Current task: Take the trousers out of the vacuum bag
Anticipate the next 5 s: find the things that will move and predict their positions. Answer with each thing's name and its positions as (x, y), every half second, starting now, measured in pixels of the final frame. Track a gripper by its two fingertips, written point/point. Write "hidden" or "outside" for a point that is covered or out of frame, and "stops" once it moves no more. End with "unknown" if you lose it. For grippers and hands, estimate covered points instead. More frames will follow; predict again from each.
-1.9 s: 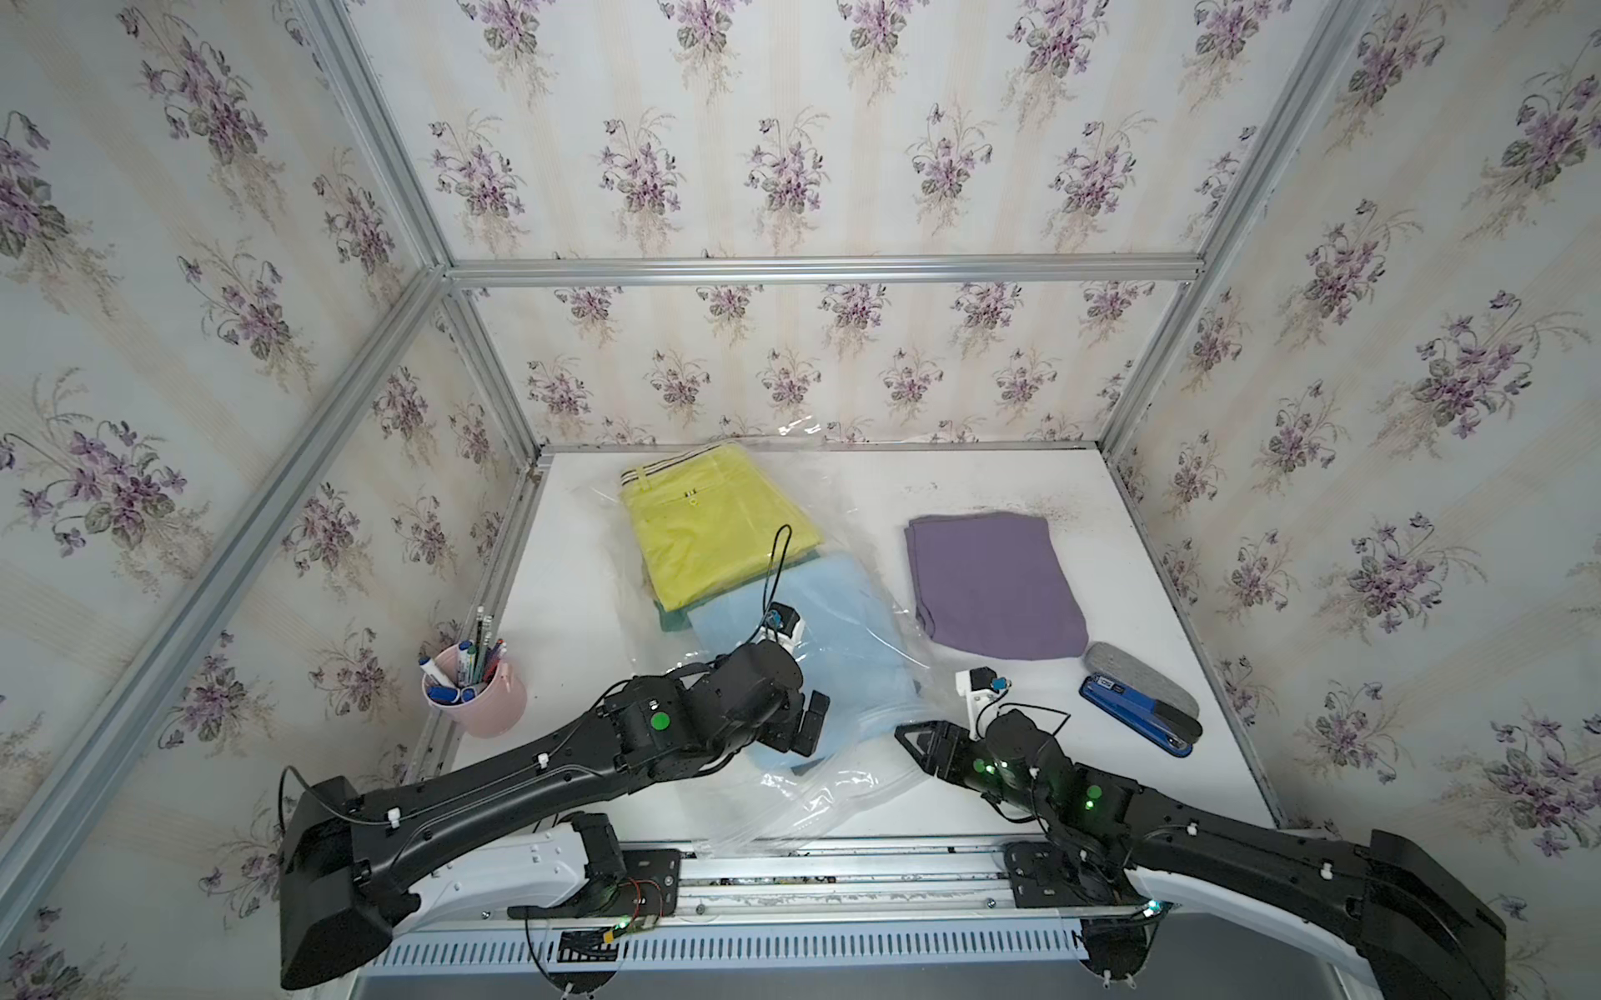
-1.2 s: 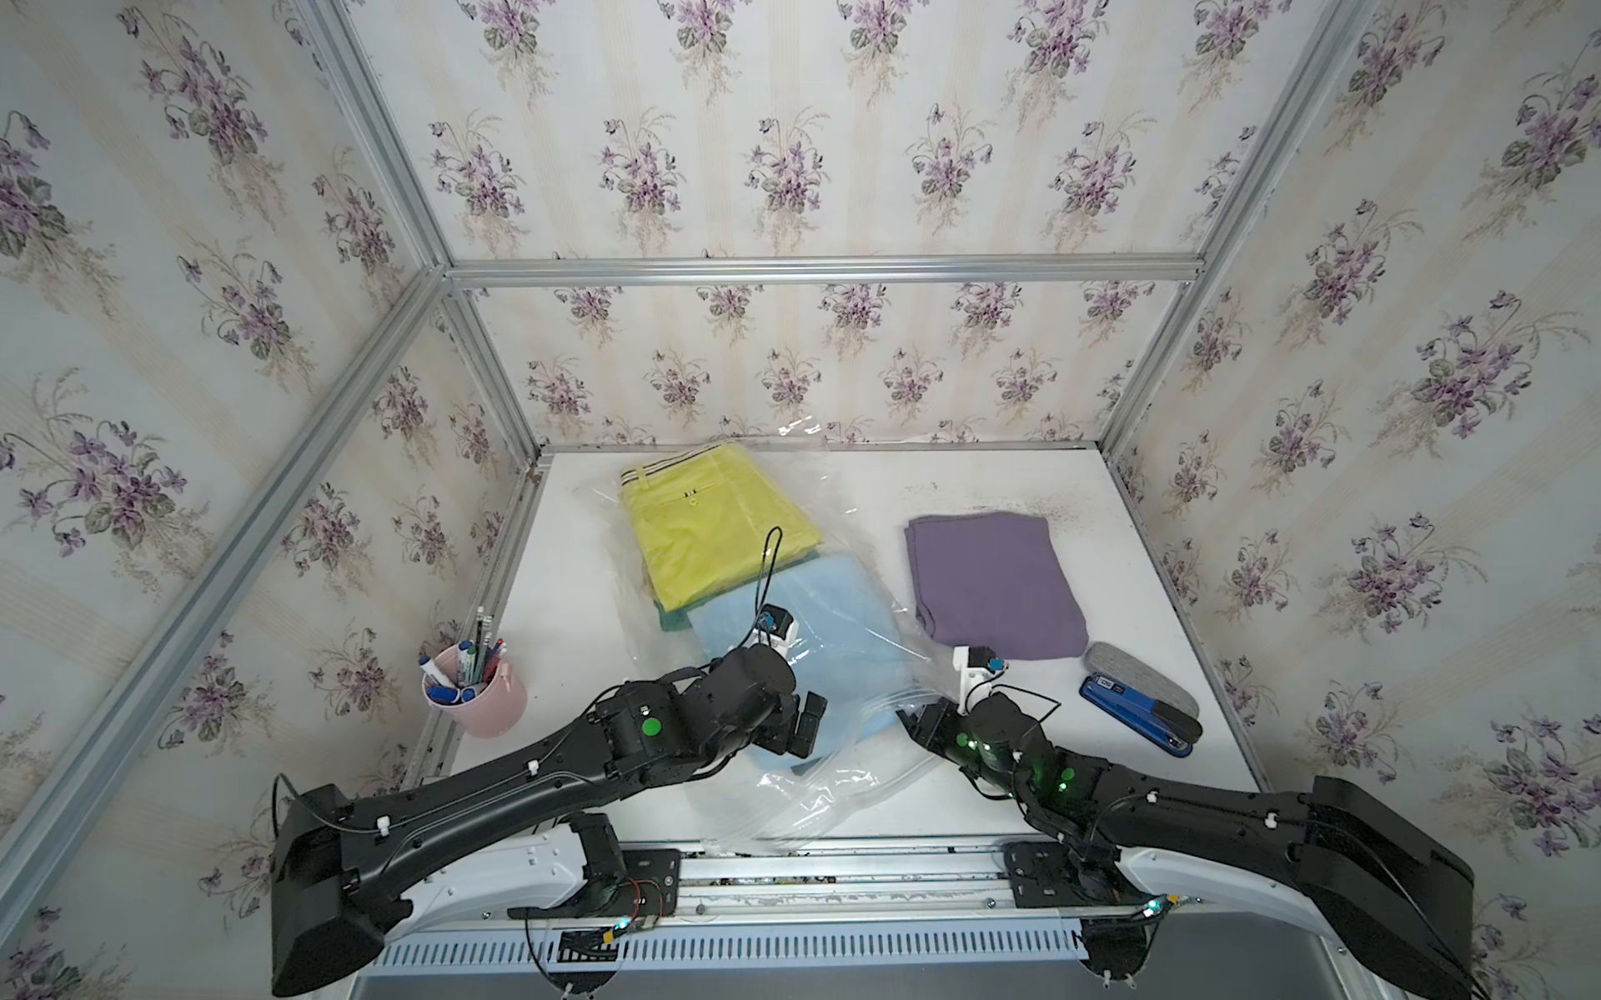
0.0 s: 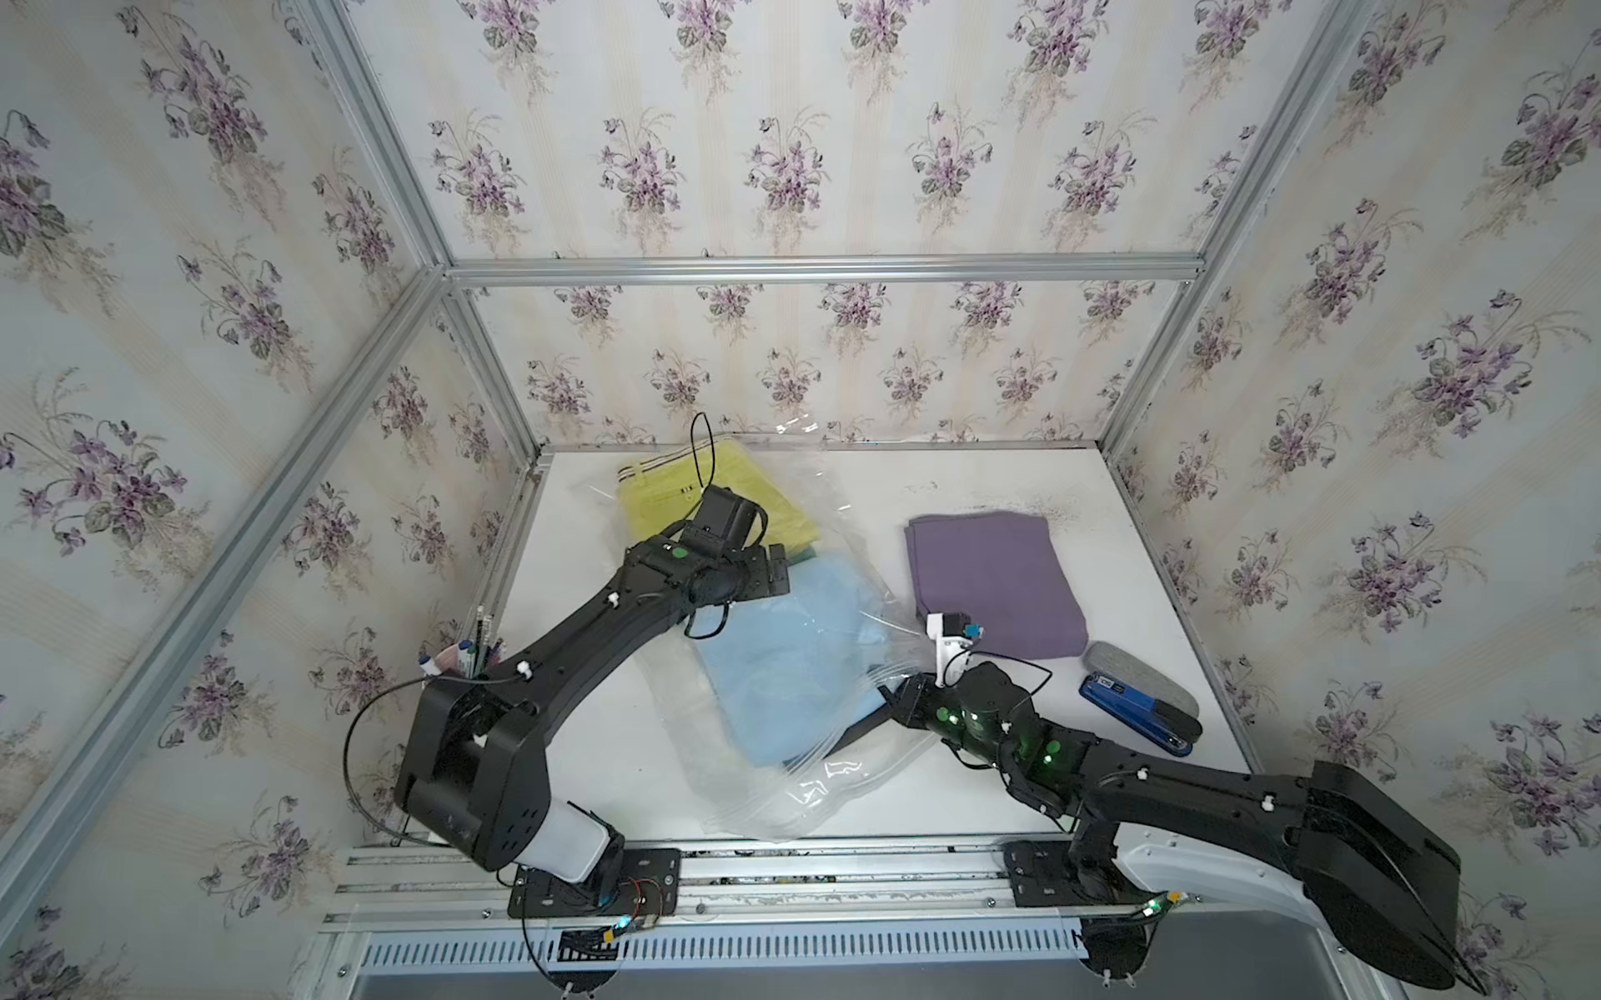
light blue folded trousers: (791, 657) (791, 662) (800, 675) (808, 683) (815, 692) (818, 695) (818, 690) stops
robot's left gripper: (722, 583)/(784, 574) (734, 571)/(790, 561) (725, 553)/(779, 538) (729, 540)/(784, 526) (752, 534)/(813, 531) (781, 624)/(846, 661) (839, 721)/(897, 791) (863, 730)/(919, 788) (825, 734)/(880, 780) (806, 748)/(843, 775) (809, 747)/(838, 769)
robot's right gripper: (871, 672)/(874, 673) (868, 679)/(871, 679) (882, 690)/(884, 690) (914, 723)/(925, 728) (911, 728)/(930, 740) (897, 727)/(911, 736) (894, 710)/(895, 711) (904, 705)/(907, 707) stops

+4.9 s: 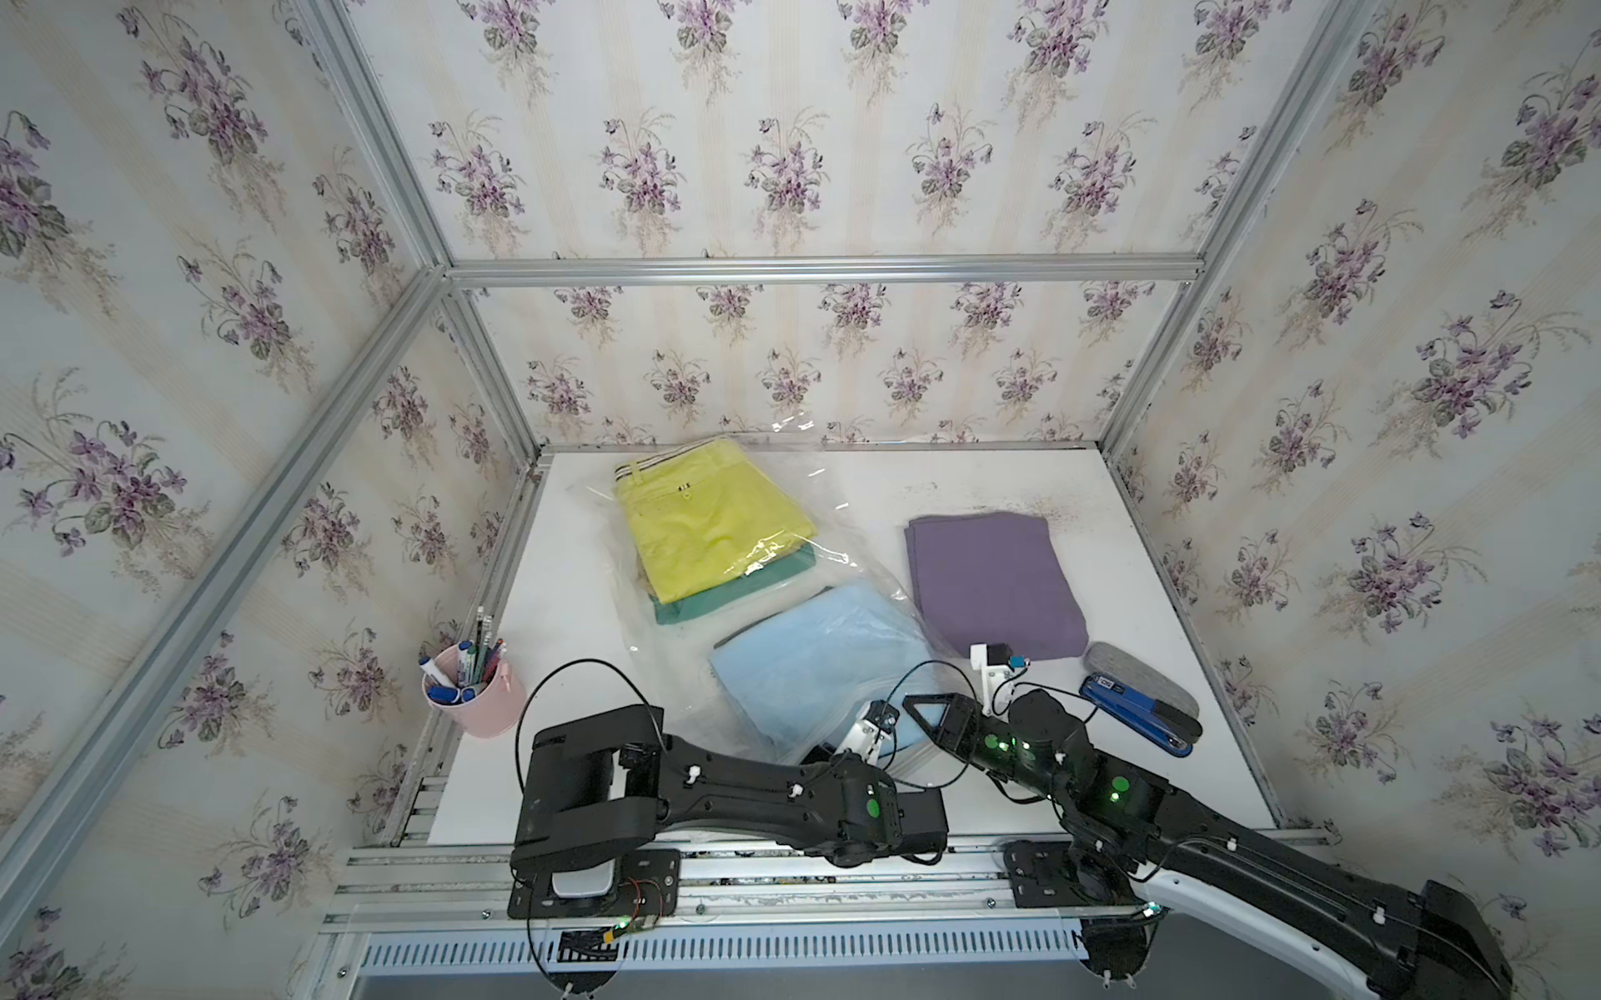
robot's left gripper: (818, 753)/(831, 762) (811, 745)/(849, 776) (798, 735)/(842, 767) (800, 740)/(836, 767) (817, 749)/(828, 757) (814, 745)/(843, 767) (815, 725)/(869, 763) (799, 712)/(856, 747) (791, 734)/(819, 751) (786, 726)/(823, 747) (800, 730)/(818, 739)
robot's right gripper: (906, 701)/(915, 708) (899, 699)/(917, 712) (899, 698)/(917, 712) (897, 696)/(915, 710) (891, 699)/(915, 718) (877, 689)/(897, 706) (879, 681)/(882, 683) (886, 673)/(890, 676) stops

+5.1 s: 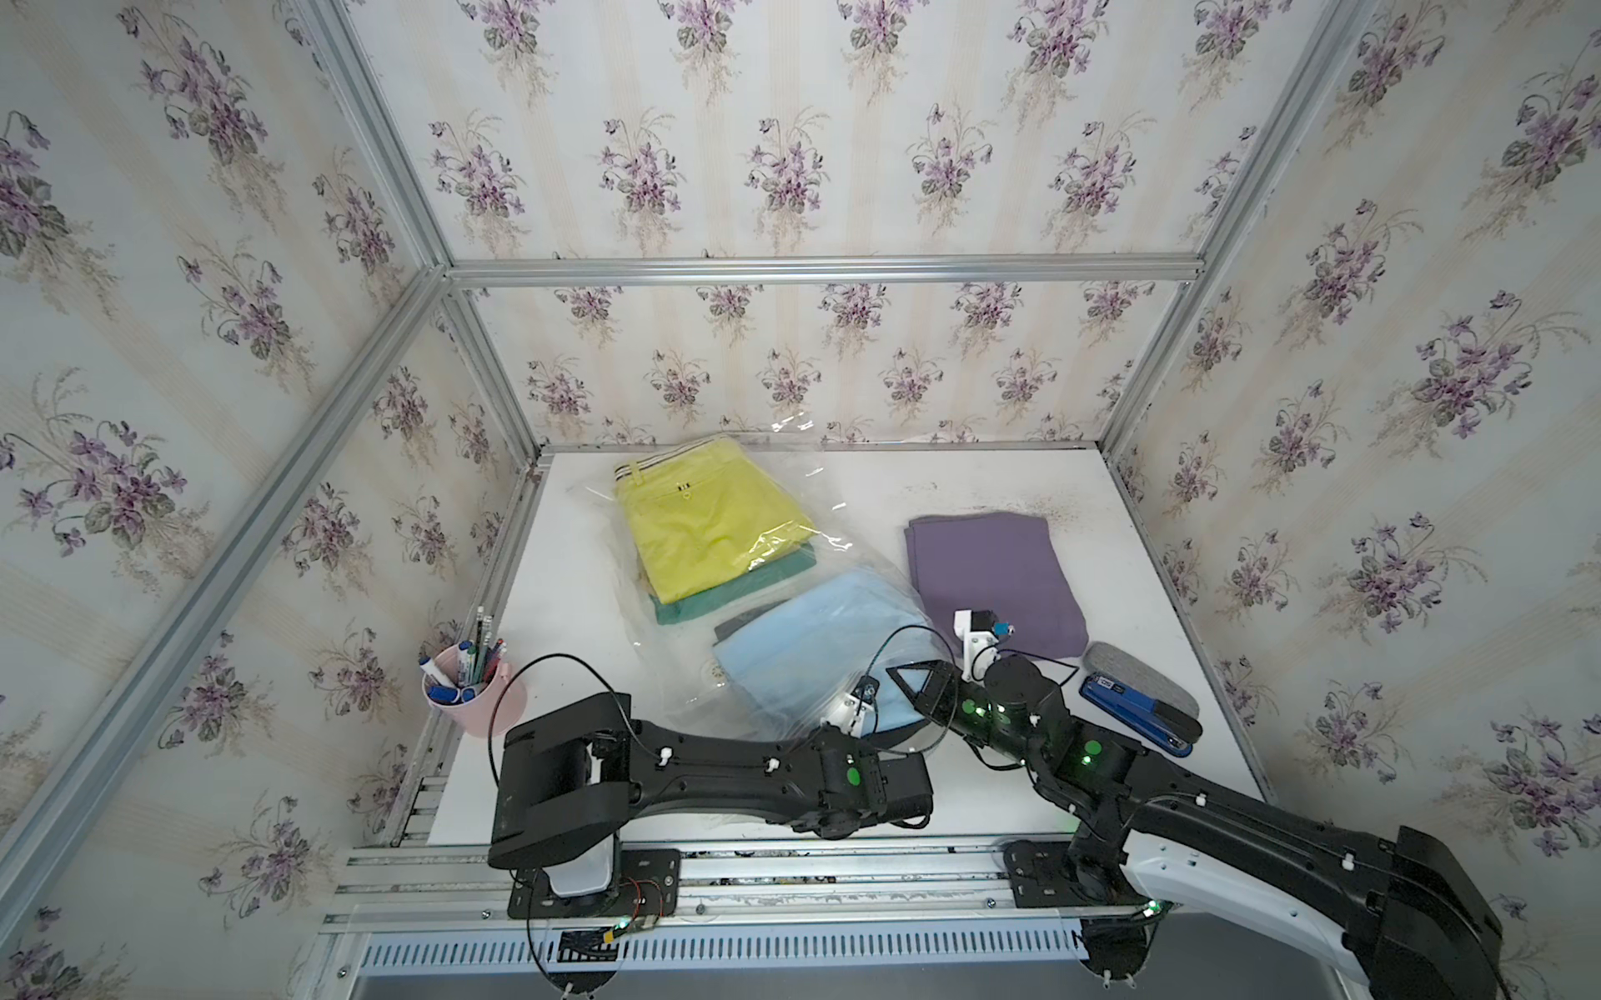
light blue folded trousers: (831, 655) (845, 661) (871, 662) (916, 656) (961, 649) (1016, 538) (1035, 494) (1032, 483) (1026, 495) (1019, 511) (1013, 527)
robot's left gripper: (805, 730)/(817, 737) (822, 739)/(832, 746) (865, 755)/(877, 764) (911, 764)/(923, 776) (965, 746)/(978, 763) (995, 634)/(1009, 651) (941, 536)/(952, 548) (948, 494)/(958, 504) (941, 465)/(950, 473) (941, 475)/(948, 483) (953, 533)/(963, 545)
robot's right gripper: (891, 666)/(895, 669) (892, 657)/(896, 659) (915, 654)/(918, 655) (942, 663)/(944, 660) (985, 669)/(983, 660) (1037, 563)/(1038, 552) (1004, 482)/(1013, 482) (1041, 451)/(1049, 454) (1026, 435)/(1030, 439) (1018, 457)/(1021, 460) (1036, 519)/(1038, 523)

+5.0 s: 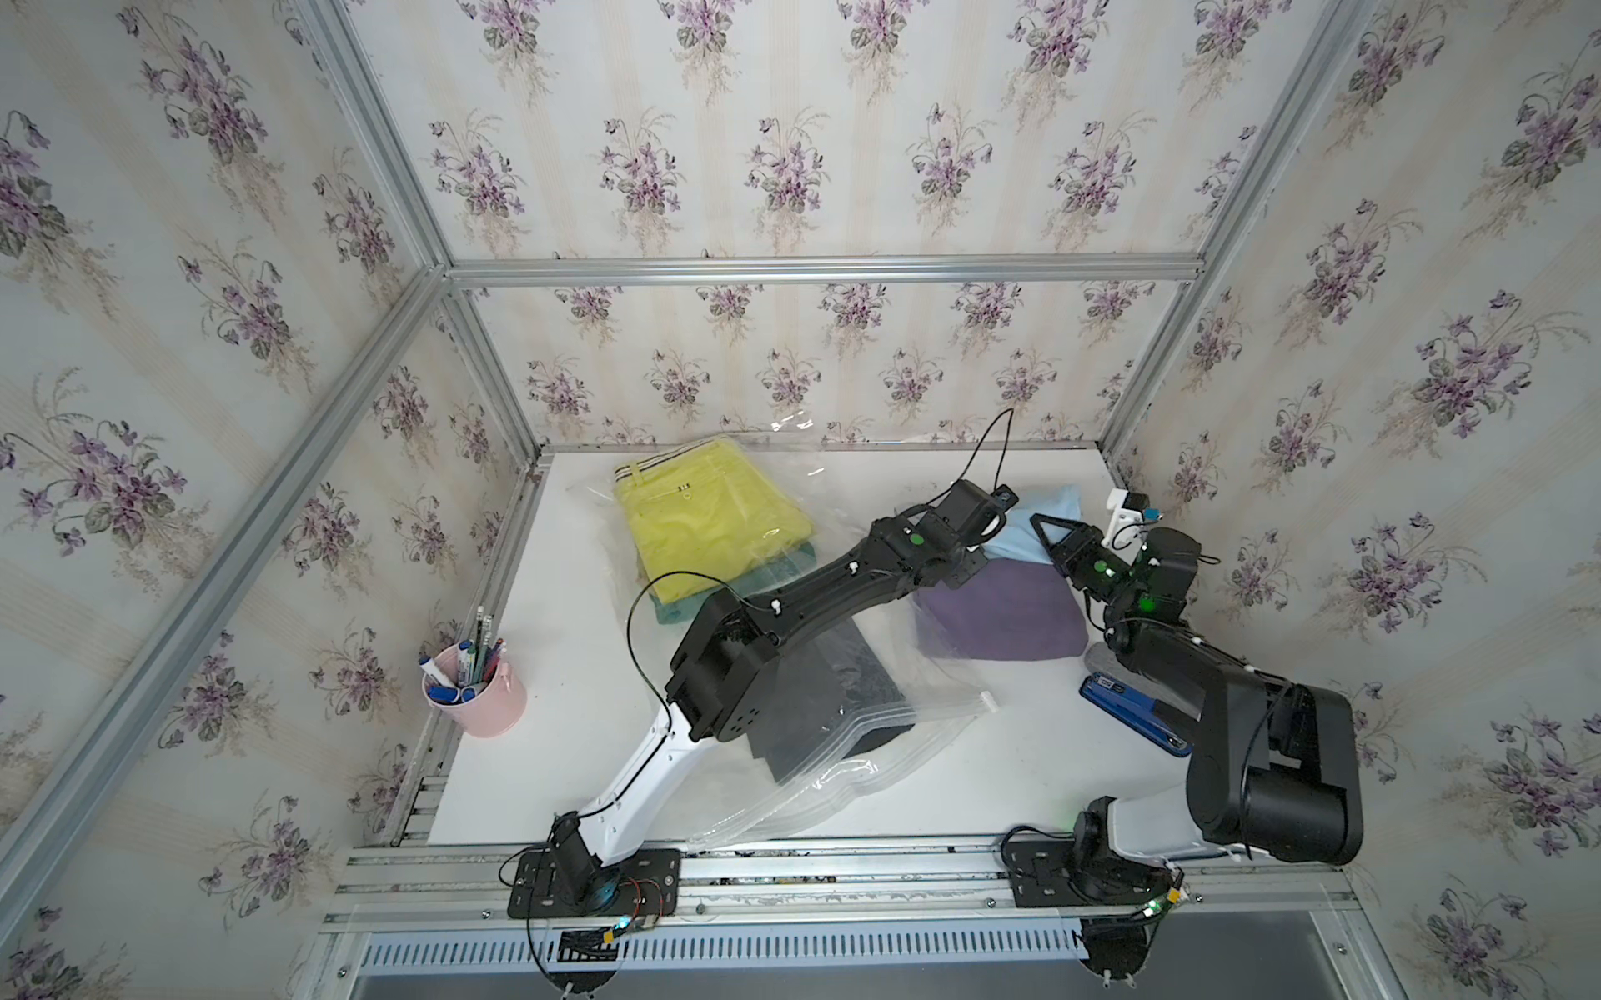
light blue folded trousers: (1013, 527) (990, 553) (989, 567) stops
robot's left gripper: (953, 533)/(963, 545) (939, 577)/(964, 604) (917, 602)/(962, 650) (956, 594)/(1008, 630) (959, 627)/(1000, 647) (952, 614)/(1004, 637) (913, 615)/(976, 654) (822, 682)/(880, 738) (830, 700)/(882, 761) (820, 709)/(861, 747) (840, 677)/(848, 682)
robot's right gripper: (1036, 519)/(1038, 523) (1039, 576)/(1042, 581) (1043, 590)/(1062, 619) (1081, 584)/(1107, 611) (1059, 604)/(1069, 614) (1060, 606)/(1067, 615) (1023, 561)/(1036, 571) (951, 602)/(969, 605) (958, 654)/(979, 656) (956, 687)/(975, 684) (933, 719)/(948, 715)

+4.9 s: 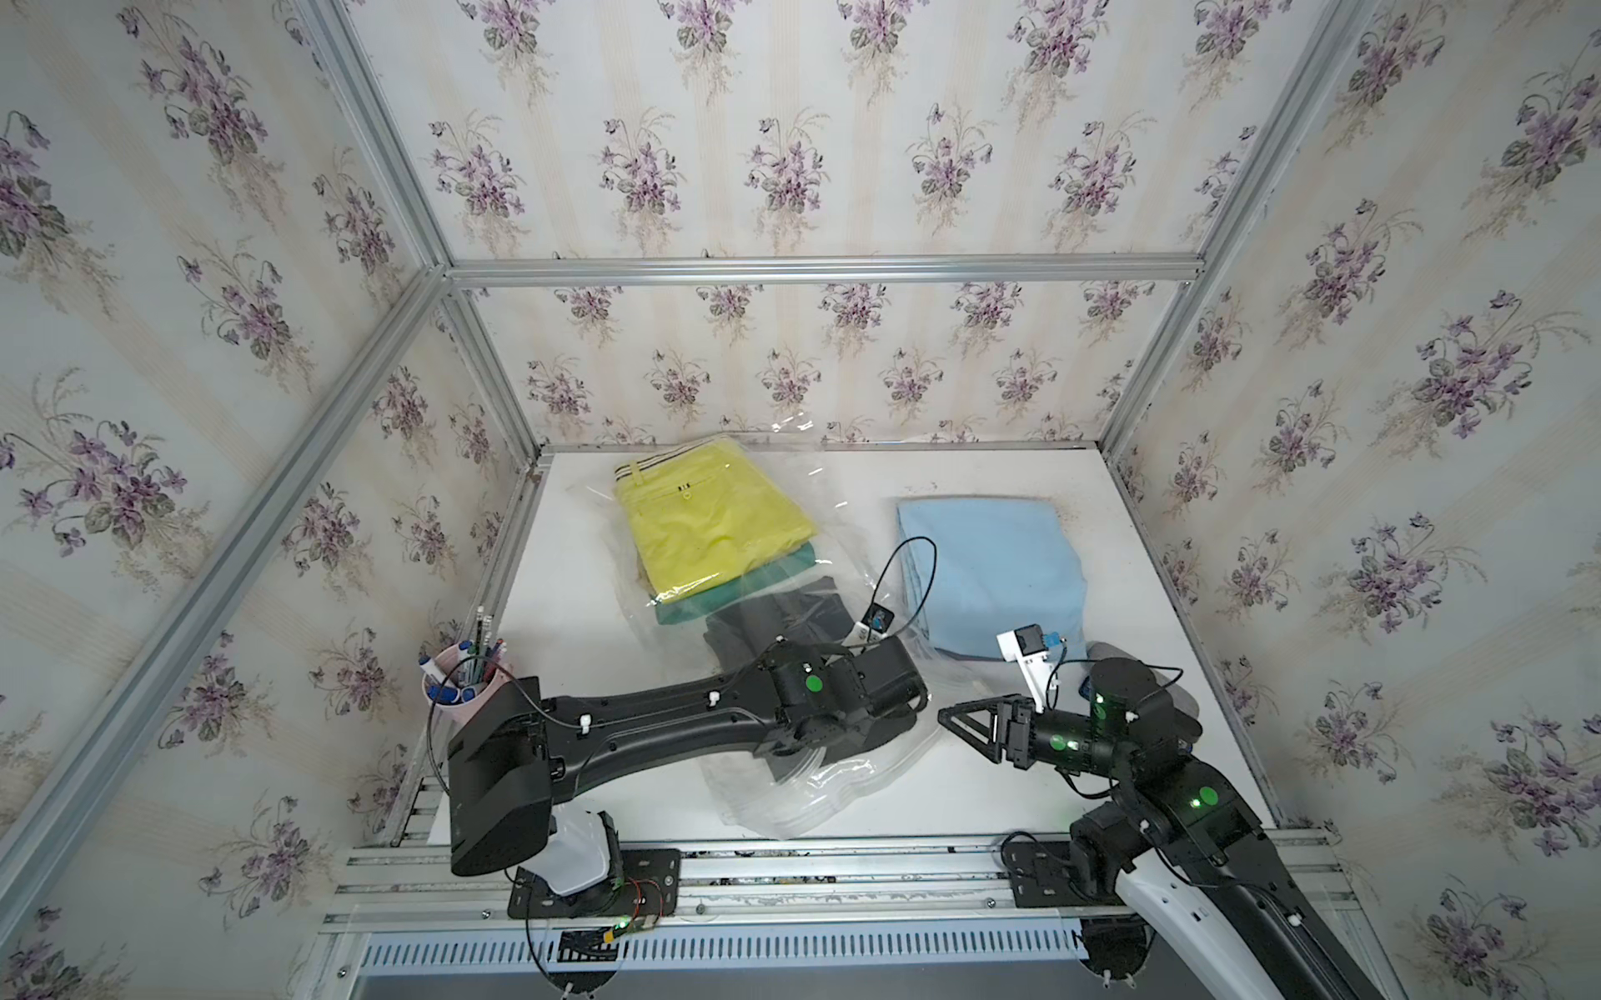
robot's left gripper: (839, 685)/(849, 691) (846, 663)/(848, 664) (847, 662)/(849, 663) (850, 670)/(852, 671) (849, 673)/(851, 674) (831, 674)/(833, 675) (833, 674)/(835, 675) (837, 673)/(840, 675) (837, 671)/(845, 675) (790, 629)/(859, 663) (770, 577)/(832, 588)
robot's right gripper: (940, 716)/(954, 712) (896, 737)/(917, 739) (877, 734)/(903, 743) (885, 727)/(912, 743) (875, 700)/(895, 714) (883, 687)/(886, 689) (902, 726)/(905, 727) (909, 739)/(927, 748) (898, 722)/(921, 736) (892, 703)/(897, 705) (889, 707)/(892, 708)

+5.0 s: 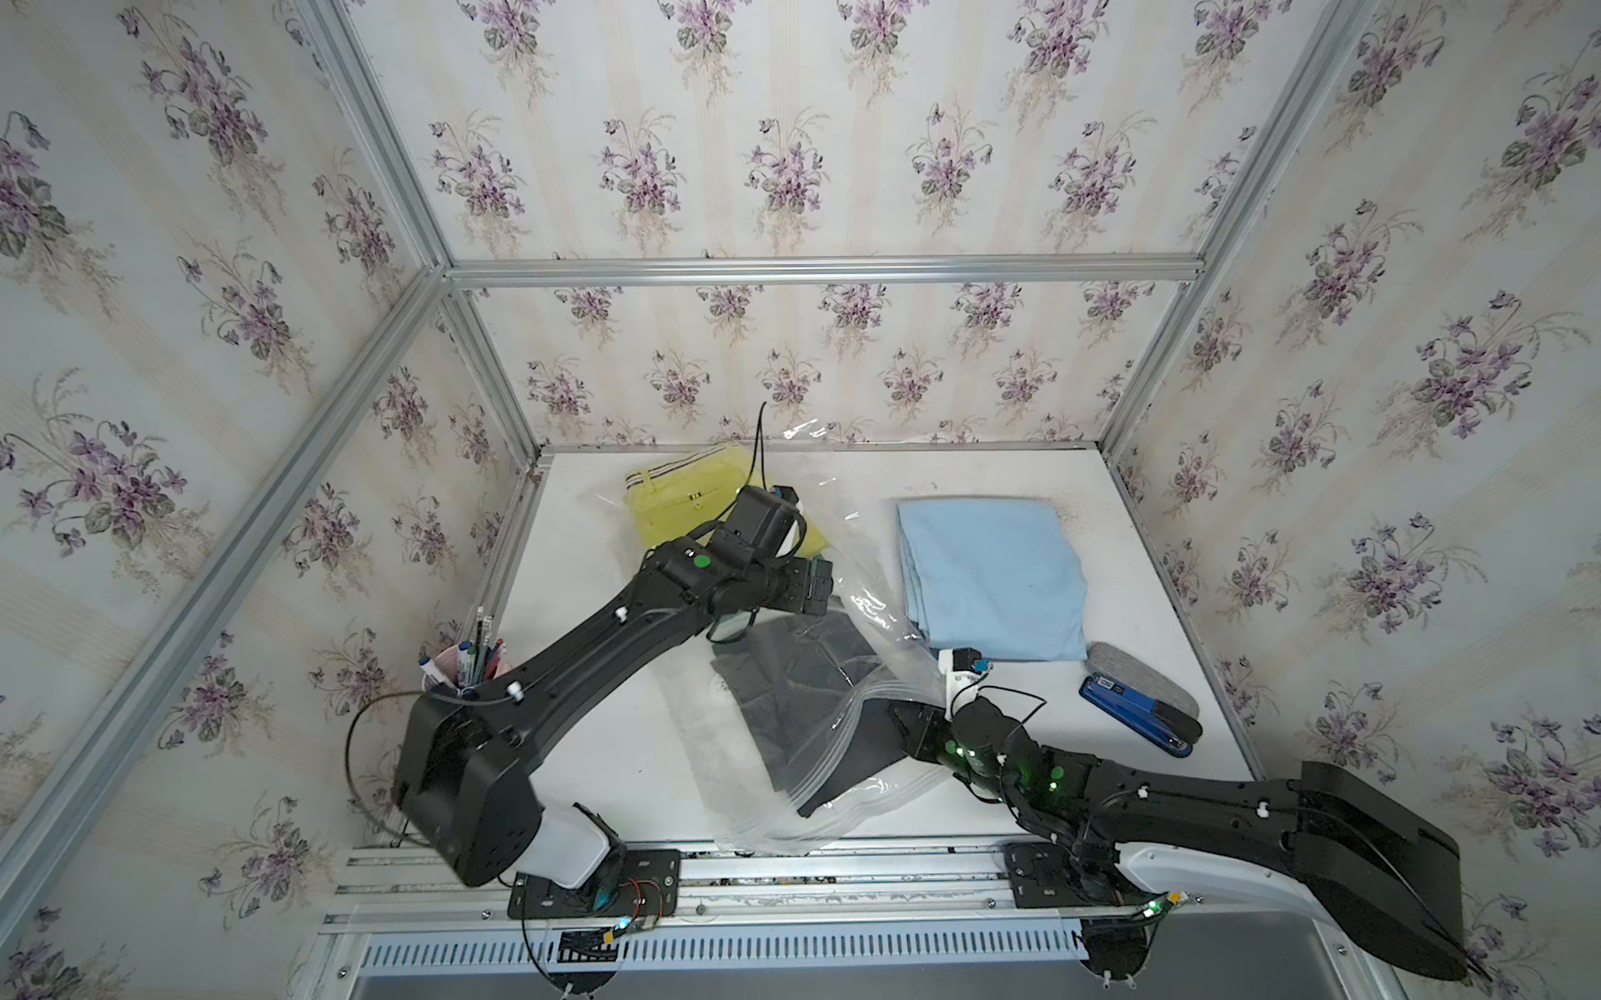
clear plastic vacuum bag: (778, 632) (778, 632) (752, 617) (740, 610) stops
yellow folded trousers: (723, 527) (720, 525) (686, 513) (669, 507) stops
teal folded trousers: (730, 552) (728, 550) (697, 538) (682, 532) stops
robot's left gripper: (770, 577)/(832, 588) (793, 551)/(844, 551) (760, 537)/(804, 527) (735, 523)/(783, 511) (772, 573)/(831, 593) (813, 708)/(875, 766) (828, 730)/(888, 780) (809, 743)/(866, 790) (810, 754)/(839, 775) (819, 761)/(829, 767) (819, 761)/(828, 767)
robot's right gripper: (889, 707)/(892, 708) (887, 708)/(890, 709) (881, 705)/(884, 705) (887, 701)/(890, 702) (885, 690)/(888, 691) (884, 681)/(887, 682) (888, 687)/(891, 688) (887, 685)/(890, 686) (889, 682)/(892, 683) (875, 678)/(902, 694) (870, 684)/(899, 702)

